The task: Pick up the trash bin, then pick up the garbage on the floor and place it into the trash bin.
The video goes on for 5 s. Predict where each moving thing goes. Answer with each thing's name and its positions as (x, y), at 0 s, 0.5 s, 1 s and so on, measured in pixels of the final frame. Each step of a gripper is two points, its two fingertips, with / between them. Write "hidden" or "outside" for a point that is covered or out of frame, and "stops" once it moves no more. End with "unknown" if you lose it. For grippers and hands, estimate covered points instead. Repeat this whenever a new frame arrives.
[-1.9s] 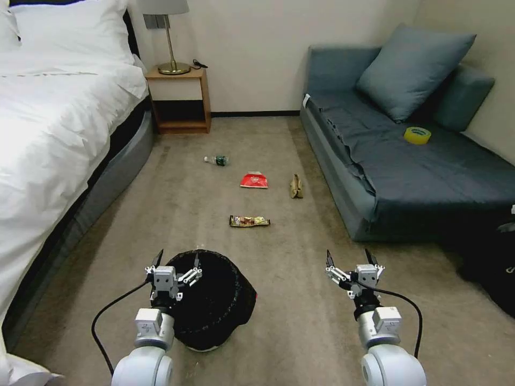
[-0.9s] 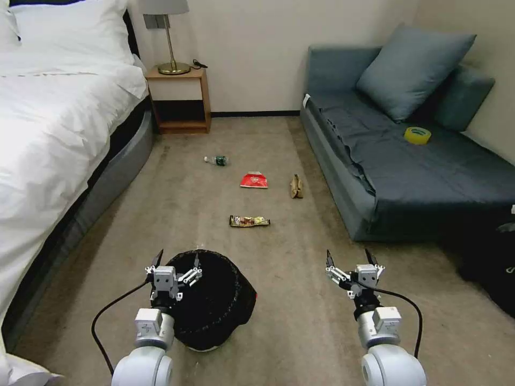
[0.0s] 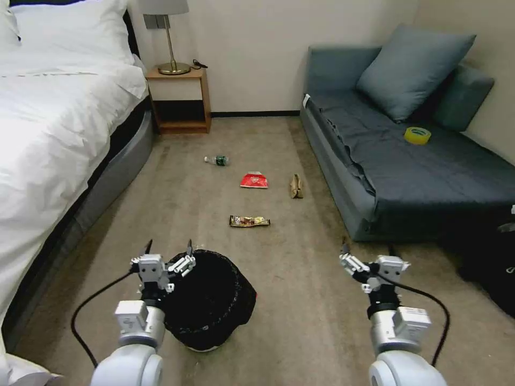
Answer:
black-lined trash bin: (203, 299) (203, 299) (203, 299) (203, 299) (203, 299) (203, 299) (204, 299) (198, 299) (177, 286) (160, 276) (163, 275)
gold and brown snack wrapper: (249, 221) (249, 221) (249, 221) (249, 221) (249, 221) (249, 221) (249, 221) (249, 221) (249, 221) (249, 222) (249, 232)
robot's left gripper: (151, 245)/(191, 244) (127, 246)/(170, 243) (129, 277)/(168, 269) (127, 289)/(164, 282) (138, 298)/(172, 290) (147, 301)/(169, 294) (162, 299)/(165, 298) (152, 292)/(153, 292) (114, 268)/(116, 268) stops
robot's right gripper: (388, 245)/(345, 240) (406, 242)/(360, 233) (407, 241)/(362, 231) (408, 240)/(362, 231) (402, 239)/(357, 231) (398, 237)/(354, 229) (400, 236)/(355, 228) (404, 234)/(359, 224) (409, 230)/(364, 220) (397, 229)/(353, 223) (396, 232)/(352, 226)

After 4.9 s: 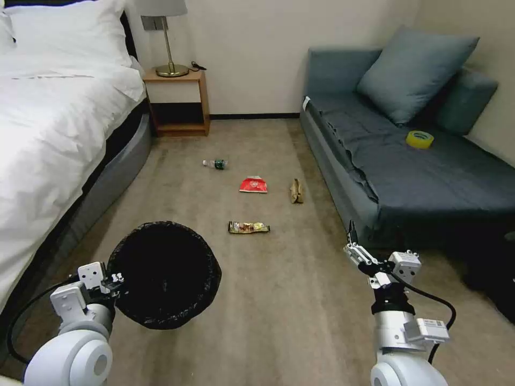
black-lined trash bin: (164, 275) (156, 274) (157, 273) (158, 272) (159, 271) (155, 272) (152, 274) (147, 272) stops
gold and brown snack wrapper: (249, 228) (249, 252) (248, 268) (248, 283) (247, 299) stops
brown paper bag: (296, 191) (301, 209) (303, 220) (305, 231) (307, 242) stops
red snack packet: (253, 185) (254, 202) (254, 212) (254, 223) (253, 233) stops
robot's left gripper: (116, 270)/(117, 270) (108, 270)/(109, 270) (106, 270)/(108, 270) (108, 270)/(109, 270) (110, 268)/(111, 268) (109, 271)/(110, 271) (105, 273)/(106, 272) (97, 272)/(98, 271) stops
robot's right gripper: (396, 231)/(352, 225) (393, 233)/(349, 227) (390, 232)/(346, 227) (377, 225)/(334, 225) (319, 242)/(287, 255) (279, 262)/(259, 287) (266, 277)/(256, 307) (272, 278)/(269, 306) (272, 287)/(270, 315) (262, 290)/(262, 319) (261, 286)/(260, 314)

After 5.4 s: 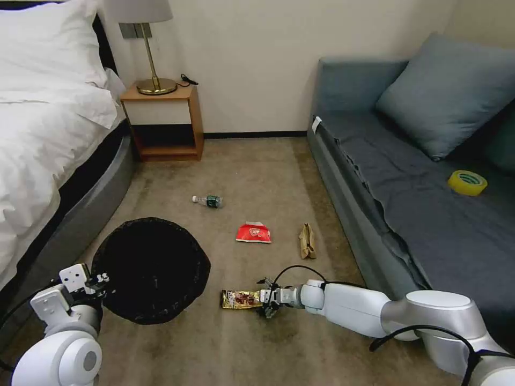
black-lined trash bin: (150, 271) (151, 271) (152, 271) (155, 271) (163, 270) (175, 274) (176, 274) (176, 274) stops
gold and brown snack wrapper: (247, 299) (246, 299) (245, 298) (247, 289) (246, 252) (213, 204) (174, 239) (180, 280) (183, 290) stops
brown paper bag: (307, 242) (307, 242) (307, 242) (307, 242) (307, 242) (307, 242) (307, 242) (307, 242) (307, 242) (308, 249) (310, 257)
red snack packet: (253, 233) (253, 233) (253, 233) (253, 233) (253, 233) (253, 233) (253, 233) (253, 233) (253, 233) (253, 239) (253, 247)
robot's left gripper: (101, 271)/(103, 271) (103, 271)/(104, 271) (103, 271)/(105, 271) (105, 272)/(106, 271) (114, 269)/(115, 268) (130, 272)/(131, 272) (130, 272)/(131, 271) (131, 271)/(132, 270) (130, 271)/(131, 271) (128, 272)/(129, 272) (123, 271)/(125, 271)
robot's right gripper: (260, 283)/(260, 310) (261, 281)/(260, 306) (260, 290)/(260, 300) (259, 295)/(259, 296) (269, 269)/(269, 270) (223, 221)/(223, 221) (185, 267)/(184, 267) (193, 259)/(182, 273) (276, 180)/(244, 201) (357, 189)/(311, 201) (347, 213)/(301, 219)

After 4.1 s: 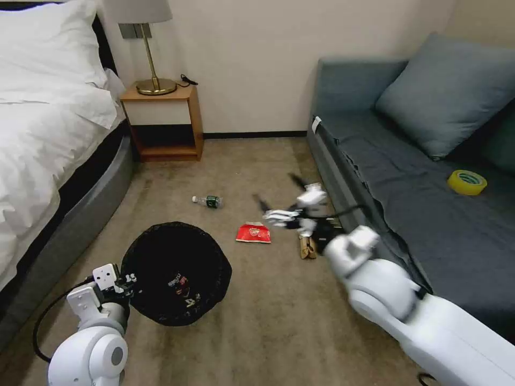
black-lined trash bin: (175, 274) (174, 273) (172, 272) (170, 270) (169, 269) (167, 269) (166, 263) (167, 264) (167, 266) (167, 269) (166, 271)
gold and brown snack wrapper: (183, 290) (182, 289) (180, 288) (178, 286) (177, 285) (176, 285) (176, 278) (177, 279) (176, 282) (176, 284) (175, 286)
brown paper bag: (307, 242) (309, 250) (310, 259) (311, 267) (315, 282) (319, 298) stops
red snack packet: (253, 233) (253, 241) (253, 248) (253, 256) (253, 271) (253, 285) stops
robot's left gripper: (130, 272)/(131, 271) (128, 272)/(129, 271) (123, 271)/(124, 270) (123, 270)/(124, 270) (123, 270)/(124, 269) (120, 270)/(121, 270) (119, 262)/(120, 261) (123, 267)/(124, 266) (121, 269)/(122, 268) stops
robot's right gripper: (299, 174)/(264, 194) (356, 199)/(310, 209) (346, 214)/(300, 220) (343, 214)/(299, 221) (338, 216)/(295, 224) (331, 220)/(290, 230) (340, 241)/(307, 248) (333, 265)/(305, 268) (330, 276)/(304, 282) (335, 286)/(310, 293) (336, 288)/(316, 293)

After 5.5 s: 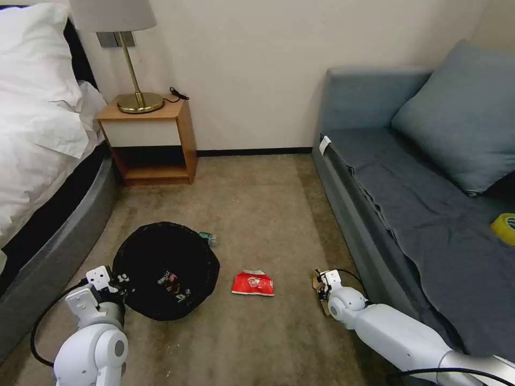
brown paper bag: (323, 293) (318, 284) (254, 271) (190, 259) (165, 266) (166, 286) (163, 290) (158, 289) stops
red snack packet: (253, 284) (253, 284) hidden hidden hidden (253, 284) (253, 284) (253, 284) (253, 286) (253, 306) (253, 310)
robot's left gripper: (121, 272)/(122, 272) (122, 273)/(123, 272) (125, 273)/(126, 273) (131, 274)/(132, 274) (134, 274)/(135, 273) (131, 274)/(132, 273) (125, 274)/(126, 274) (121, 274)/(122, 273) stops
robot's right gripper: (329, 287)/(323, 289) (317, 276)/(317, 276) (262, 229)/(262, 229) (168, 234)/(168, 234) (174, 253)/(164, 258) (212, 212)/(181, 225) (317, 172)/(278, 182) (365, 220)/(320, 226) (354, 234)/(310, 239) (349, 231)/(306, 237) (315, 203)/(282, 216)

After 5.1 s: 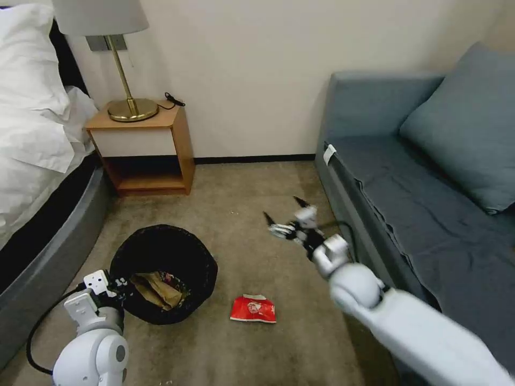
red snack packet: (253, 310) (253, 310) (253, 310) (253, 310) (254, 307) (255, 304) (257, 297) (247, 265) (193, 241) (160, 259) (167, 279)
robot's right gripper: (294, 199)/(265, 214) (257, 241)/(244, 266) (260, 275)/(256, 303) (254, 280)/(250, 305) (257, 287)/(254, 306) (257, 294)/(256, 298) (259, 293)/(259, 293) (253, 259)/(253, 260) (204, 212)/(204, 212) (159, 255)/(159, 255) (173, 241)/(163, 256)

